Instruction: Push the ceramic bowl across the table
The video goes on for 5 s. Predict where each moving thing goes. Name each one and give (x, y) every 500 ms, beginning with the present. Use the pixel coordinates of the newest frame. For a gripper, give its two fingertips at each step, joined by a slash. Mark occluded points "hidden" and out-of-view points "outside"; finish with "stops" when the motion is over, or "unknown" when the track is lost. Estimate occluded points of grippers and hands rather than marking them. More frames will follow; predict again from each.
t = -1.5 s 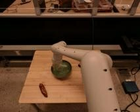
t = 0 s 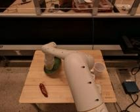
green ceramic bowl: (53, 66) (53, 66) (53, 66) (53, 66) (54, 66) (54, 67) (54, 67) (54, 67) (55, 67) (55, 68) (56, 68)
robot's right gripper: (48, 69)/(47, 69) (49, 69)/(48, 69) (47, 70)/(46, 70) (51, 69)/(46, 70) (51, 69)/(47, 69) (55, 69)/(51, 70) (56, 70)/(54, 70) (54, 70)/(50, 70) (57, 71)/(53, 71) (59, 71)/(54, 72) (59, 72)/(54, 72)

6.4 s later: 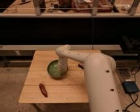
robot's right gripper: (62, 73)/(58, 74) (63, 74)/(59, 74) (64, 74)/(59, 74) (64, 74)/(59, 74) (64, 74)/(59, 74) (67, 73)/(56, 75) (65, 74)/(57, 74) (61, 73)/(60, 74) (57, 72)/(56, 72) (57, 72)/(56, 72) (59, 75)/(58, 75)

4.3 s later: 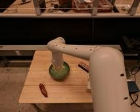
green ceramic bowl: (59, 71) (59, 71) (59, 71) (59, 71) (59, 71) (61, 72) (62, 72) (63, 72) (64, 73) (66, 74) (68, 74)
robot's right gripper: (57, 71)/(56, 71) (58, 74)/(57, 74) (61, 74)/(56, 75) (62, 74)/(57, 75) (64, 74)/(59, 75) (68, 74)/(63, 75) (68, 74)/(63, 75) (70, 74)/(65, 75) (72, 74)/(67, 75) (73, 75)/(68, 75) (76, 75)/(71, 75)

